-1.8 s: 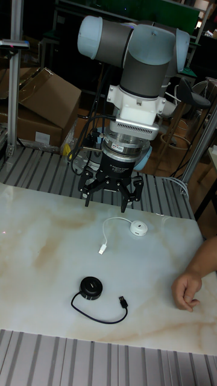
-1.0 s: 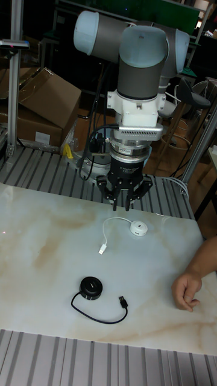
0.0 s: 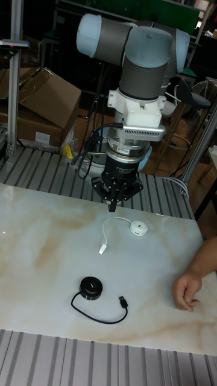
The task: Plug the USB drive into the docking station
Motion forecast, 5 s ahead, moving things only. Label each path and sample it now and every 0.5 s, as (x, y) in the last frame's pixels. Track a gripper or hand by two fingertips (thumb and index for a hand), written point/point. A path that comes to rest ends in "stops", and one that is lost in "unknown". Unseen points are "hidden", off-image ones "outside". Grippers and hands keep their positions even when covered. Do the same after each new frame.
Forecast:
white USB hub with cable: (128, 232) (128, 232) (128, 232) (128, 232) (128, 232) (128, 232) (128, 232) (128, 232) (128, 231) (127, 238) (126, 245)
black two-finger gripper: (111, 211)/(113, 212) (108, 213)/(111, 213) (108, 213)/(110, 213) (108, 213)/(111, 213) (109, 213)/(112, 213) (108, 215)/(111, 216) (112, 216)/(115, 217) (112, 227)/(114, 228) (108, 235)/(111, 235) (107, 242)/(109, 242) (105, 249)/(108, 249)
human hand: (187, 301)/(192, 311) (187, 301)/(192, 311) (187, 301)/(192, 311) (187, 301)/(192, 311) (187, 302)/(192, 311) (187, 302)/(192, 311) (187, 302)/(192, 311) (188, 297)/(192, 306) (187, 280)/(185, 286) (168, 267)/(158, 267) (149, 254)/(132, 247)

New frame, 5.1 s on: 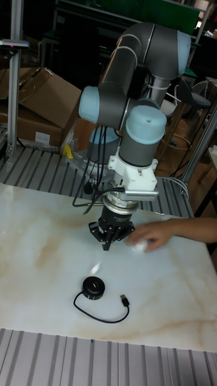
white USB hub with cable: (125, 247) (127, 246) (126, 244) (123, 239) (124, 249) (117, 240) (113, 231) (119, 239) (124, 241) (126, 239) (128, 237)
black two-finger gripper: (105, 250)/(107, 250) (95, 251)/(98, 250) (89, 251)/(92, 251) (88, 252)/(91, 252) (85, 251)/(87, 251) (72, 245)/(75, 245) (73, 241)/(76, 241) (89, 246)/(92, 246) (84, 251)/(87, 251) (70, 252)/(79, 253) (74, 249)/(84, 250)
human hand: (145, 251)/(127, 244) (150, 254)/(131, 245) (150, 253)/(132, 243) (142, 248)/(127, 237) (145, 254)/(130, 245) (139, 247)/(125, 237) (133, 240)/(121, 229) (137, 241)/(126, 235) (126, 232)/(120, 230) (109, 225)/(107, 222) (111, 226)/(109, 222)

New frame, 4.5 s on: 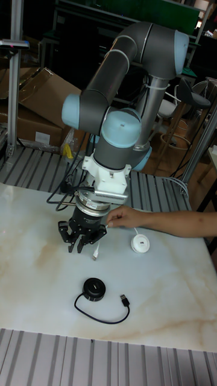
white USB hub with cable: (126, 239) (128, 237) (131, 234) (132, 236) (131, 236) (127, 232) (123, 231) (120, 231) (120, 231) stops
black two-finger gripper: (70, 252)/(79, 253) (74, 249)/(84, 250) (78, 247)/(89, 248) (81, 245)/(92, 247) (83, 245)/(94, 246) (84, 245)/(95, 246) (87, 244)/(97, 245) (89, 244)/(98, 245) (90, 245)/(98, 246) (89, 246)/(96, 247) (88, 247)/(93, 248)
human hand: (109, 225)/(107, 222) (111, 226)/(109, 222) (113, 226)/(111, 221) (115, 225)/(112, 220) (116, 222)/(114, 217) (116, 216)/(116, 212) (117, 215)/(116, 211) (118, 215)/(117, 211) (118, 215)/(117, 211) (117, 216)/(116, 211) (116, 217)/(115, 212)

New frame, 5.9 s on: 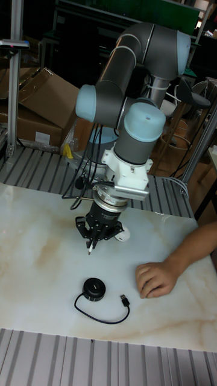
white USB hub with cable: (113, 233) (114, 236) (113, 240) (111, 245) (110, 249) (105, 250) (98, 254) (89, 260) (82, 265) (79, 265) (77, 264)
black two-finger gripper: (88, 248)/(93, 249) (95, 254)/(100, 254) (97, 261)/(102, 260) (98, 267)/(104, 266) (100, 272)/(105, 271) (91, 273)/(96, 272) (78, 276)/(84, 275) (69, 277)/(75, 277) (63, 277)/(68, 279) (66, 277)/(71, 278) (71, 277)/(76, 278)
human hand: (147, 297)/(142, 297) (149, 296)/(144, 297) (147, 297)/(143, 297) (146, 297)/(141, 298) (145, 297)/(140, 298) (145, 297)/(140, 298) (145, 297)/(140, 298) (145, 297)/(140, 298) (145, 297)/(140, 298) (138, 297)/(134, 297) (128, 297)/(127, 296)

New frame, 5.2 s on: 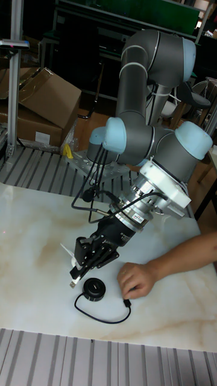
white USB hub with cable: (77, 264) (86, 261) (96, 260) (102, 260) (103, 263) (101, 265) stops
black two-finger gripper: (73, 277)/(78, 278) (82, 276)/(88, 276) (90, 275)/(96, 274) (96, 276)/(101, 275) (96, 278)/(102, 278) (95, 280)/(100, 280) stops
human hand: (125, 297)/(124, 295) (131, 301)/(127, 299) (138, 304)/(131, 303) (142, 306)/(134, 306) stops

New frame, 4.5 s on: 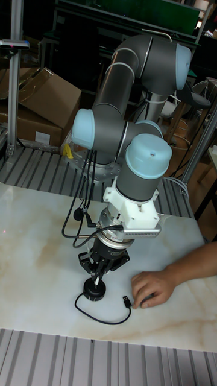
white USB hub with cable: (100, 265) (100, 265) (101, 264) (101, 262) (102, 261) stops

